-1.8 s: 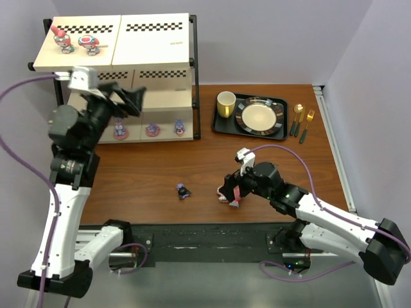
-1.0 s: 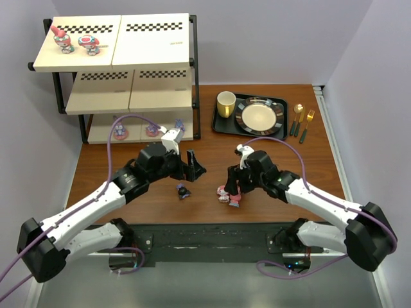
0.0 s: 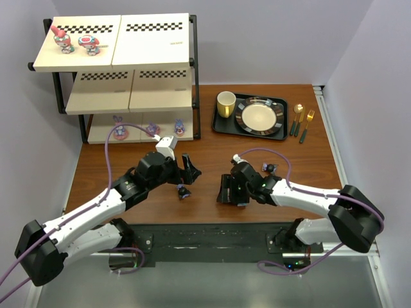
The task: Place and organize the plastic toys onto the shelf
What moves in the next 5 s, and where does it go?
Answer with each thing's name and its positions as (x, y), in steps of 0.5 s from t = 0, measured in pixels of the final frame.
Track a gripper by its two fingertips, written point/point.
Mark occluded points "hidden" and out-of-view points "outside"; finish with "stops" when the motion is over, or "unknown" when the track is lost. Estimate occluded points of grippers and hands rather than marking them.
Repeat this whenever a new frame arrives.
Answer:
pink hooded toy figure: hidden (225, 192) (219, 187) (207, 176) hidden hidden hidden hidden hidden hidden hidden
robot's left gripper: (182, 170)/(200, 172) (182, 169)/(200, 171) (185, 171)/(202, 171) (188, 173)/(205, 168) (195, 173)/(211, 168) (198, 175)/(211, 170) (198, 174)/(210, 170) (186, 150)/(200, 149) (173, 114)/(189, 115) (136, 45)/(156, 45) (118, 40)/(134, 38)
robot's right gripper: (218, 199)/(231, 199) (221, 198)/(227, 198) (215, 193)/(222, 191) (205, 183)/(212, 178) (204, 181)/(210, 176) (202, 181)/(209, 175) (201, 181)/(208, 175) (200, 182)/(218, 169) (199, 188)/(215, 173) (200, 190)/(215, 175) (200, 193)/(215, 177)

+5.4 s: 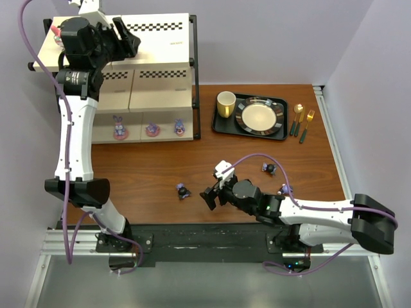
pink bunny toy with blue bow: hidden hidden hidden hidden hidden hidden (242, 197) (242, 197) hidden (237, 194) (211, 180)
robot's left gripper: (122, 41)/(138, 39) (122, 41)/(138, 39) (123, 40)/(139, 38) (124, 39)/(141, 37) (122, 39)/(144, 36) (107, 44)/(133, 43) (136, 108)/(156, 111) (176, 145)/(191, 149) (186, 145)/(201, 150) (192, 150)/(206, 155) (195, 152)/(206, 164)
robot's right gripper: (200, 193)/(215, 178) (200, 194)/(215, 179) (201, 195)/(215, 180) (201, 195)/(216, 180) (202, 195)/(216, 181) (206, 192)/(222, 179) (232, 195)/(251, 190) (240, 201)/(252, 199) (235, 206)/(247, 203) (235, 203)/(240, 201) (208, 192)/(211, 187)

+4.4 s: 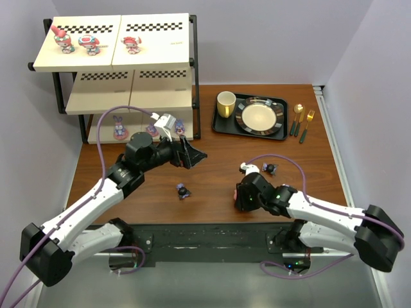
pink bunny toy with blue bow: (240, 196) (214, 182) (200, 168) (198, 163) (199, 163) (195, 148) (181, 92) hidden hidden hidden hidden
robot's left gripper: (192, 149)/(206, 155) (195, 151)/(207, 162) (194, 155)/(201, 172) (198, 158)/(201, 169) (198, 158)/(200, 164) (197, 153)/(201, 158) (172, 86)/(183, 90) (163, 45)/(177, 46) (151, 35)/(165, 34) (155, 33)/(168, 33) (156, 34)/(169, 34)
robot's right gripper: (236, 204)/(242, 203) (212, 193)/(216, 188) (200, 179)/(199, 173) (198, 176)/(196, 171) (199, 176)/(197, 171) (200, 180)/(196, 166) (204, 183)/(210, 168) (207, 191)/(214, 178) (205, 192)/(213, 179) stops

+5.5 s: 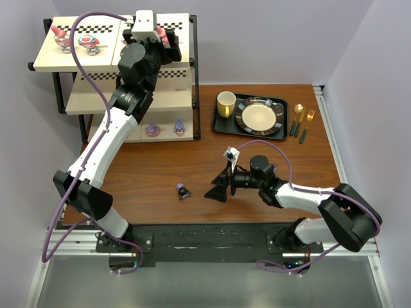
black and purple toy figure: (183, 191) (183, 191) (183, 191) (183, 191) (183, 191) (182, 191) (181, 190) hidden (192, 171) (198, 171) (201, 170)
robot's left gripper: (150, 36)/(176, 36) (140, 48)/(168, 49) (156, 135)/(177, 139) (134, 149)/(157, 149) (127, 154)/(151, 153) (128, 153)/(151, 153) (129, 153)/(152, 153) (130, 153)/(153, 153) (139, 150)/(160, 154) (166, 156)/(184, 171) (185, 159)/(198, 178)
robot's right gripper: (205, 194)/(211, 182) (206, 194)/(214, 181) (197, 199)/(204, 180) (195, 202)/(197, 186) (190, 196)/(192, 182) (186, 195)/(187, 183) (187, 192)/(187, 190) (186, 192)/(186, 192) (199, 176)/(199, 175) (209, 176)/(209, 175) (208, 175)/(208, 175)

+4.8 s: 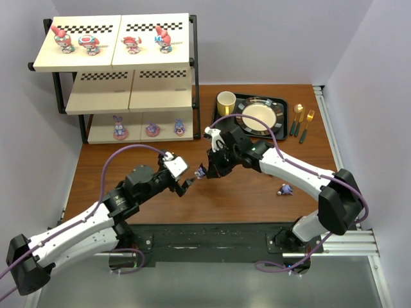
black and purple toy figure: (202, 171) (200, 166) (200, 166) (200, 165) (200, 165) (200, 165) (200, 165) (190, 158) (159, 139) (129, 119) (101, 101)
robot's left gripper: (181, 158)/(195, 177) (190, 161)/(200, 176) (195, 160)/(203, 174) (198, 164)/(203, 172) (196, 161)/(202, 171) (200, 161)/(204, 168) (200, 162)/(204, 168) (198, 161)/(202, 167) (174, 139)/(180, 143) (121, 111)/(129, 111) (88, 98)/(95, 96)
robot's right gripper: (208, 176)/(209, 176) (207, 171)/(207, 171) (207, 170)/(207, 170) (208, 170)/(208, 170) (207, 170)/(207, 170) (207, 171)/(207, 171) (207, 171)/(207, 171) (205, 172)/(210, 169) (209, 174)/(223, 163) (212, 175)/(228, 164) (214, 178)/(229, 166)

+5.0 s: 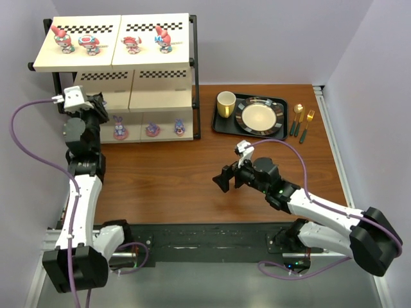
black and purple toy figure: (101, 101) (94, 99) (88, 97) (85, 96) (85, 95) (85, 91) stops
robot's left gripper: (90, 99)/(98, 97) (74, 95)/(81, 93) (78, 94)/(85, 93) (75, 93)/(82, 93) (76, 93)/(83, 92) (75, 94)/(87, 93) (73, 95)/(89, 94) (76, 104)/(97, 101) (143, 137)/(160, 143) (156, 147)/(172, 157) (161, 150)/(176, 162)
robot's right gripper: (213, 178)/(229, 166) (214, 178)/(230, 166) (214, 179)/(229, 167) (214, 180)/(229, 168) (213, 181)/(229, 169) (213, 181)/(229, 169) (213, 181)/(229, 169) (215, 178)/(231, 167) (240, 176)/(261, 170) (272, 164)/(290, 171) (285, 178)/(299, 188)

